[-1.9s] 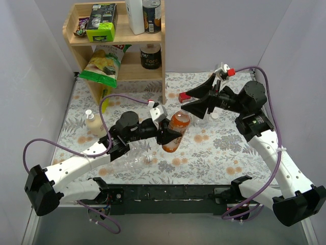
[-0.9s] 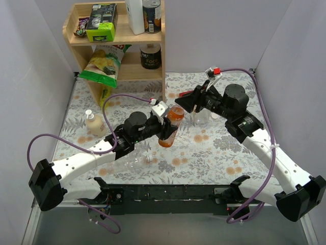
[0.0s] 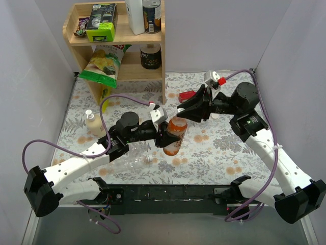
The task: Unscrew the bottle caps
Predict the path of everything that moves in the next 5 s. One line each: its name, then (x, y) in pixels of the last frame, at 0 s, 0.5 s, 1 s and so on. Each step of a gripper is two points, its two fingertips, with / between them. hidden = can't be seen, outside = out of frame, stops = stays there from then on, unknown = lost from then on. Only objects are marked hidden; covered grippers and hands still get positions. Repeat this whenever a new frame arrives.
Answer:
orange drink bottle: (175, 134) (178, 141) (177, 132) (174, 125) (171, 122) (172, 122) (173, 123) (179, 133) (183, 139) (182, 137) (177, 126)
white bottle cap: (181, 110) (185, 119) (183, 109) (179, 102) (177, 99) hidden hidden (189, 112) (192, 118) (193, 115) (186, 104)
robot's left gripper: (179, 132)/(181, 138) (182, 140)/(182, 147) (180, 130)/(183, 136) (174, 120)/(179, 125) (172, 120)/(177, 124) (173, 120)/(178, 124) (174, 121)/(179, 125) (184, 130)/(185, 136) (187, 139)/(186, 146) (186, 137)/(186, 143) (180, 125)/(183, 130)
robot's right gripper: (176, 114)/(176, 108) (181, 125)/(179, 118) (181, 109)/(186, 96) (178, 105)/(187, 97) (173, 103)/(181, 98) (169, 102)/(178, 98) (172, 99)/(176, 97) (181, 112)/(181, 106) (188, 127)/(185, 120) (189, 125)/(186, 116) (188, 109)/(190, 97)

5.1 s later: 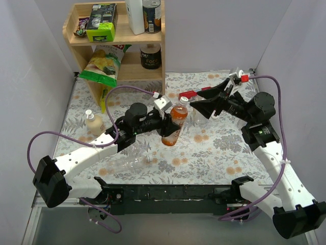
orange drink bottle: (175, 123) (173, 123) (172, 123) (172, 124) (172, 126) (174, 129) (179, 139) (174, 124) (165, 113) (164, 113) (167, 117)
white bottle cap: (184, 100) (182, 100) (180, 99) (179, 100) hidden hidden (194, 107) hidden hidden hidden hidden
robot's left gripper: (177, 122)/(180, 126) (173, 119)/(177, 123) (172, 121)/(177, 125) (173, 122)/(178, 126) (173, 124)/(178, 128) (174, 125)/(179, 129) (182, 137)/(183, 143) (176, 124)/(180, 129) (165, 111)/(170, 114) stops
robot's right gripper: (190, 102)/(196, 92) (180, 101)/(187, 98) (178, 101)/(185, 98) (175, 100)/(182, 97) (174, 101)/(181, 98) (176, 100)/(180, 99) (187, 109)/(187, 103) (205, 92)/(209, 89) (217, 132)/(222, 133) (219, 131)/(224, 133) (216, 129)/(225, 132)

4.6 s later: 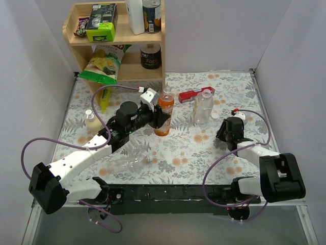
orange drink bottle: (164, 113) (168, 117) (172, 122) (177, 131) (178, 134) (181, 134) (195, 130) (206, 128) stops
robot's left gripper: (165, 111)/(170, 114) (165, 111)/(170, 115) (167, 113)/(172, 117) (179, 131)/(182, 136) (180, 133)/(183, 138) (180, 134)/(183, 139) (175, 125)/(185, 140) (159, 114)/(175, 123) (158, 114)/(174, 123) (156, 113)/(172, 121) (138, 99)/(155, 102)
robot's right gripper: (218, 132)/(223, 134) (215, 128)/(225, 132) (218, 126)/(228, 129) (204, 98)/(213, 95) (186, 115)/(192, 110) (186, 115)/(187, 114) (200, 114)/(203, 113) (208, 114)/(212, 113) (207, 113)/(212, 111) (202, 112)/(219, 106) (162, 131)/(173, 117)

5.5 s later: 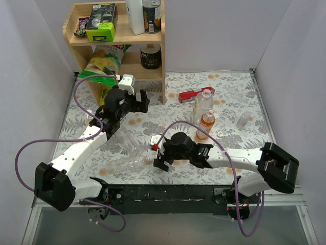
clear plastic bottle: (129, 163) (129, 163) (126, 162) (133, 163) (146, 159) (152, 154) (154, 150) (157, 146) (159, 140) (156, 131) (154, 127)
blue and white bottle cap: (149, 159) (149, 159) hidden hidden hidden hidden hidden hidden hidden (169, 106) hidden
robot's left gripper: (131, 97)/(149, 99) (125, 96)/(143, 98) (126, 97)/(144, 99) (131, 98)/(147, 101) (147, 110)/(157, 118) (158, 139)/(162, 148) (163, 149)/(166, 159) (165, 154)/(168, 160) (166, 133)/(171, 139) (160, 122)/(167, 128) (159, 121)/(166, 127)
robot's right gripper: (153, 165)/(156, 149) (148, 166)/(149, 151) (145, 160)/(145, 155) (153, 162)/(153, 156) (168, 160)/(168, 154) (172, 153)/(173, 146) (179, 153)/(179, 147) (180, 150)/(180, 144) (176, 122)/(189, 111) (172, 102)/(183, 100) (166, 102)/(174, 101)

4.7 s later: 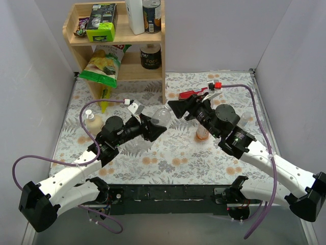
clear plastic bottle: (154, 127) (154, 127) (158, 132) (162, 136) (161, 127) (159, 124) (159, 125) (160, 125) (162, 127) (164, 128) (165, 134)
blue and white bottle cap: (169, 106) hidden hidden (178, 117) (175, 109) (173, 104) (172, 106) hidden hidden hidden (182, 115)
robot's left gripper: (160, 121)/(166, 127) (159, 121)/(166, 127) (162, 124)/(167, 130) (173, 135)/(171, 144) (170, 128)/(172, 137) (162, 121)/(168, 127) (161, 122)/(168, 128) (161, 123)/(169, 129) (163, 126)/(170, 132) (166, 127)/(172, 133) (173, 131)/(174, 138)
robot's right gripper: (169, 101)/(179, 99) (165, 103)/(171, 102) (169, 105)/(170, 104) (175, 121)/(176, 116) (178, 115)/(185, 102) (176, 110)/(183, 105) (173, 106)/(179, 106) (170, 107)/(176, 106) (168, 108)/(175, 108) (169, 108)/(173, 108) (174, 114)/(175, 110)

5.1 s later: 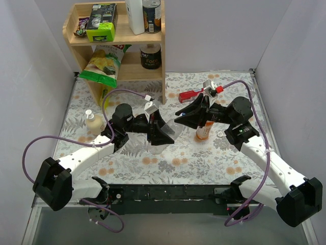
clear plastic bottle: (165, 135) (163, 130) (160, 127) (161, 130) (162, 130) (163, 131) (163, 131) (157, 125) (134, 108) (131, 106) (131, 106)
blue and white bottle cap: (182, 115) (178, 110) (174, 106) hidden hidden hidden hidden hidden hidden hidden hidden
robot's left gripper: (174, 134)/(174, 141) (168, 127)/(172, 133) (164, 125)/(170, 130) (165, 127)/(171, 132) (165, 126)/(171, 131) (167, 128)/(173, 134) (167, 129)/(174, 135) (171, 131)/(172, 137) (134, 104)/(143, 105) (130, 102)/(139, 104) (131, 103)/(139, 104)
robot's right gripper: (175, 118)/(176, 113) (183, 108)/(190, 97) (174, 109)/(182, 106) (172, 108)/(180, 106) (172, 111)/(180, 110) (171, 111)/(179, 110) (174, 109)/(177, 109) (178, 103)/(180, 99) (168, 100)/(172, 98) (164, 116)/(168, 114) (167, 115)/(171, 114)

